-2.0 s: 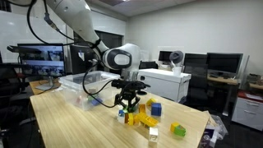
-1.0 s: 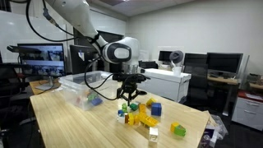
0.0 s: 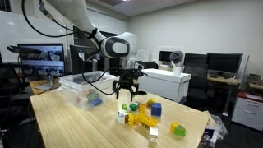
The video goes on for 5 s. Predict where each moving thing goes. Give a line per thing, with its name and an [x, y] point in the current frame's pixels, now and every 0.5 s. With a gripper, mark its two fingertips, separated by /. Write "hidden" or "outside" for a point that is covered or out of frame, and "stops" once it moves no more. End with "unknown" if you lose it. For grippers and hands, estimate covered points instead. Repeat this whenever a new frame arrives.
light green block: [125, 107] [124, 107] [123, 107] [120, 106] [120, 104] [119, 80] [101, 62] [84, 81] [76, 99] stops
gripper: [131, 101]/[118, 99] [128, 106]/[114, 103] [126, 108]/[112, 105] [121, 109]/[116, 108] [122, 108]/[117, 107] [124, 82]/[120, 82] [106, 59]/[102, 59] [89, 64]/[82, 63] [102, 68]/[97, 66] [115, 77]/[115, 73] [115, 98]/[117, 92]

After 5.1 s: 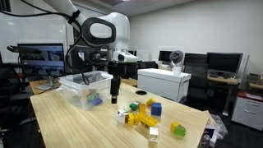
white, brown and yellow block stack: [126, 118] [126, 118] [126, 118] [126, 118] [126, 118] [126, 119] [128, 119] [129, 120] [122, 104] [111, 82] [100, 59]
gripper: [114, 103]/[117, 96] [119, 112]/[119, 104] [124, 115]/[120, 107] [124, 116]/[119, 108] [125, 117]/[120, 110] [126, 120]/[120, 113] [128, 125]/[123, 117] [128, 123]/[124, 117] [129, 119]/[124, 114] [124, 87]/[119, 84] [102, 58]/[97, 57]

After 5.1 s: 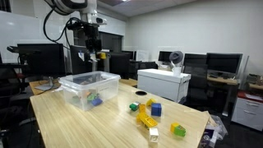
white, brown and yellow block stack: [98, 56] [85, 91] [84, 95] stops
long yellow block: [148, 120] [148, 120] [148, 120] [148, 120] [148, 120] [148, 120] [148, 120] [148, 120] [148, 120] [149, 120] [150, 115]
gripper: [98, 58]/[93, 57] [85, 66]/[77, 64] [87, 66]/[79, 64] [104, 68]/[96, 66] [136, 83]/[126, 79] [137, 84]/[125, 81] [149, 91]/[130, 89] [152, 105]/[133, 104] [158, 113]/[140, 114] [155, 119]/[140, 120] [156, 118]/[149, 118]

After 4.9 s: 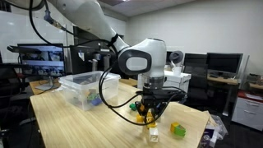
long yellow block: [150, 120] [149, 100] [124, 88] [97, 77] [87, 88] [90, 99] stops
gripper: [153, 121]/[145, 122] [155, 101]/[148, 101] [131, 68]/[126, 70] [98, 62]/[93, 63] [90, 74]/[80, 74] [108, 61]/[96, 60] [144, 71]/[130, 70] [164, 106]/[146, 101] [169, 129]/[154, 122] [167, 132]/[162, 130] [155, 129]/[155, 129]

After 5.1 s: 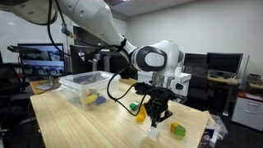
white block: [154, 134] [151, 138] [148, 145] [148, 146] [149, 146] [149, 146] [149, 146] [149, 146] [149, 146] hidden hidden
gripper: [154, 129]/[153, 128] [155, 130]/[154, 130] [148, 138]/[147, 138] [144, 144]/[141, 143] [150, 124]/[146, 122] [162, 131]/[150, 122] [155, 144]/[142, 130] outside/[142, 138] outside/[144, 146] outside outside

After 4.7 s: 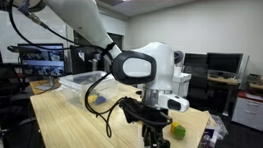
white block: hidden hidden [155, 108] [130, 66] [100, 63] [73, 93] [77, 94] [81, 94] stops
gripper: outside outside [158, 111]/[150, 105] [133, 68]/[127, 67] [104, 61]/[97, 61] [100, 61]/[89, 60] [121, 60]/[108, 60] [144, 96]/[126, 94] [151, 111]/[134, 109] [151, 116]/[135, 113] [151, 116]/[135, 114]

